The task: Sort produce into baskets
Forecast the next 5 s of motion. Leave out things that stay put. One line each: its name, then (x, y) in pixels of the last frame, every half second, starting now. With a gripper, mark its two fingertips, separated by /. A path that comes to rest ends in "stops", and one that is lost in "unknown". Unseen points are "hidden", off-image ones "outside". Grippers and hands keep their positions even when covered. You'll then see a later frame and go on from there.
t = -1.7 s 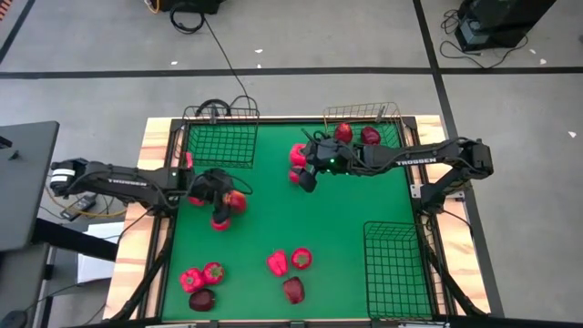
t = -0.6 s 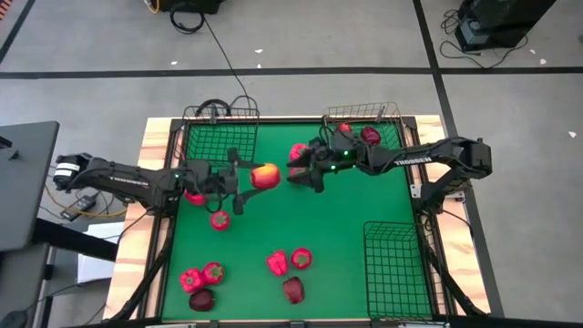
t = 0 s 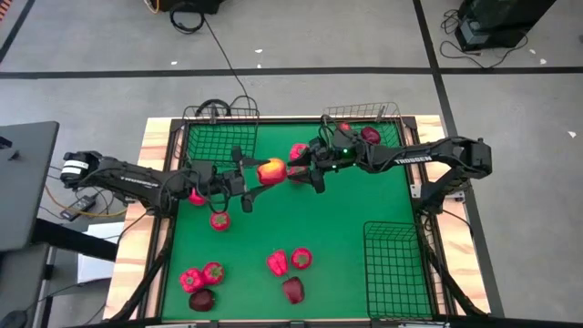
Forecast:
red-yellow apple: (271, 172) (271, 172) (271, 170) (271, 166) (295, 146) (335, 128) (347, 141) (343, 153) hidden hidden hidden
robot's left gripper: (270, 163)/(274, 184) (270, 163)/(274, 184) (270, 163)/(274, 184) (270, 161)/(274, 183) (264, 159)/(271, 182) (258, 151)/(269, 172) (257, 153)/(267, 174) (243, 166)/(252, 184) (248, 170)/(255, 187) (265, 173)/(267, 192) (225, 219)/(227, 239)
robot's right gripper: (289, 177)/(288, 165) (288, 173)/(288, 168) (288, 173)/(288, 170) (287, 173)/(287, 172) (301, 146)/(301, 146) (348, 128)/(349, 127) (357, 128)/(364, 125) (338, 145)/(344, 139) (321, 148)/(326, 141) (296, 171)/(299, 164) (297, 168)/(300, 160)

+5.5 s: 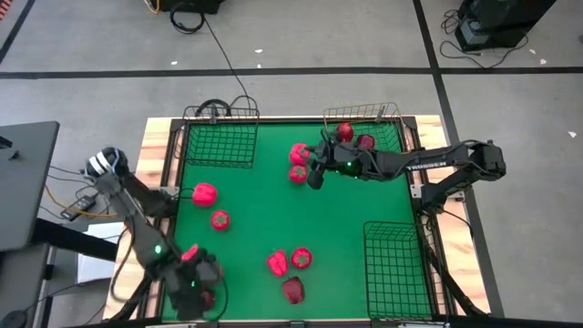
dark maroon apple: (201, 300) hidden hidden hidden (233, 261) (263, 217) (278, 198) (280, 192) (283, 192) (288, 195) (312, 191)
robot's left gripper: (210, 284)/(209, 306) (202, 292)/(201, 314) (204, 294)/(203, 314) (215, 284)/(215, 301) (240, 254)/(238, 271) (268, 200)/(267, 216) (278, 185)/(282, 202) (281, 183)/(286, 199) (284, 184)/(288, 201) (278, 176)/(285, 197) (271, 176)/(279, 198)
robot's right gripper: (300, 157)/(304, 149) (301, 148)/(305, 141) (301, 138)/(305, 130) (295, 149)/(299, 141) (295, 179)/(295, 170) (291, 196)/(291, 187) (289, 198)/(289, 187) (288, 196)/(288, 189) (288, 193)/(288, 191) (290, 182)/(290, 182) (298, 173)/(299, 170)

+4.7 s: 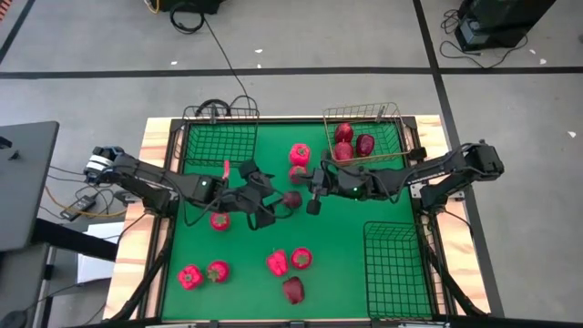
dark maroon apple: (291, 200) (325, 186) hidden (334, 197) hidden hidden hidden hidden (363, 148) (360, 146) hidden
dark red apple: (364, 145) (364, 145) (364, 145) (364, 145) (364, 145) (364, 145) (364, 145) (364, 145) hidden (376, 139) hidden
robot's right gripper: (292, 176)/(292, 176) (305, 173)/(309, 165) (332, 185)/(338, 174) (336, 209)/(340, 200) (327, 210)/(328, 195) (328, 212)/(327, 191) (336, 216)/(334, 198) (326, 197)/(326, 179) (343, 137)/(355, 123) (338, 136)/(353, 122) (316, 173)/(324, 160)

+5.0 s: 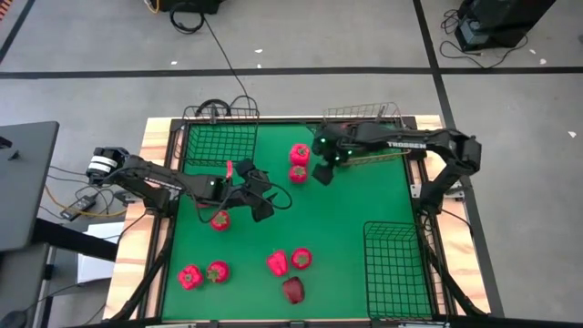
dark red apple: (293, 290) (293, 290) (293, 290) (293, 290) (293, 290) (294, 290) (303, 280) (315, 262) (319, 256) (318, 249) (323, 248)
gold wire basket: (364, 134) (378, 129) stops
robot's left gripper: (268, 173)/(278, 192) (268, 173)/(277, 192) (266, 184)/(274, 204) (284, 245)/(279, 270) (300, 290)/(290, 313) (304, 285)/(293, 302) (304, 276)/(298, 293) (321, 251)/(319, 267) (326, 245)/(325, 261) (322, 237)/(324, 252) (330, 240)/(331, 255)
robot's right gripper: (316, 173)/(324, 160) (326, 150)/(336, 138) (313, 185)/(319, 170) (312, 221)/(317, 204) (322, 250)/(327, 231) (330, 262)/(333, 243) (331, 264)/(335, 244) (323, 259)/(329, 242) (317, 269)/(322, 250) (334, 259)/(337, 240) (330, 263)/(334, 242)

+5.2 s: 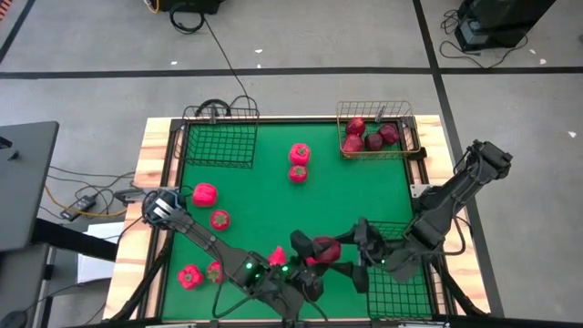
dark maroon apple: (373, 142) (373, 142) (373, 142) (373, 142) (373, 142) (373, 142) hidden (373, 130) stops
dark red apple: (326, 250) (331, 248) (341, 208) (352, 172) (367, 152) (380, 137) hidden (383, 146) stops
robot's left gripper: (331, 241)/(333, 256) (334, 239)/(337, 256) (311, 224)/(317, 247) (301, 215)/(304, 234) (307, 218)/(307, 237) (305, 200)/(305, 219) (295, 179)/(299, 197) (286, 187)/(289, 204) (284, 184)/(290, 201) (295, 161)/(299, 175) (302, 142)/(307, 154)
robot's right gripper: (326, 265)/(330, 241) (326, 259)/(329, 240) (338, 221)/(348, 206) (344, 172)/(357, 159) (365, 137)/(382, 126) (365, 131)/(385, 120) (343, 152)/(356, 137) (318, 194)/(320, 174) (307, 198)/(308, 179) (309, 167)/(318, 151) (323, 150)/(335, 137)

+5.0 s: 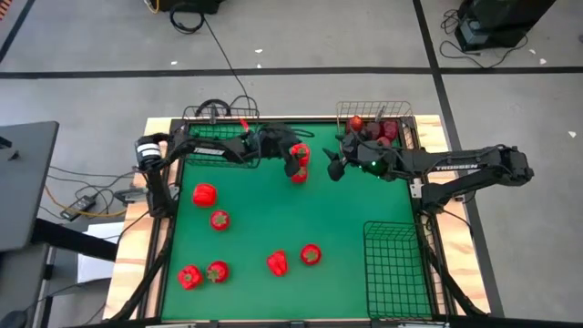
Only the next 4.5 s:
red bell pepper: (299, 154) (299, 154) (300, 152) (290, 149) (257, 139) (223, 131) (219, 137) stops
robot's left gripper: (302, 142)/(307, 154) (304, 145)/(307, 152) (303, 147)/(304, 148) (300, 143)/(300, 144) (258, 136)/(258, 137) (224, 125)/(225, 126) (224, 131)/(225, 132) (223, 130)/(229, 134) (233, 134)/(240, 143) (220, 182)/(225, 193)
robot's right gripper: (323, 150)/(335, 137) (325, 148)/(337, 136) (325, 148)/(337, 136) (325, 150)/(336, 137) (325, 150)/(337, 137) (324, 148)/(335, 135) (323, 149)/(334, 136) (323, 151)/(333, 138) (323, 152)/(334, 139) (307, 165)/(315, 151)

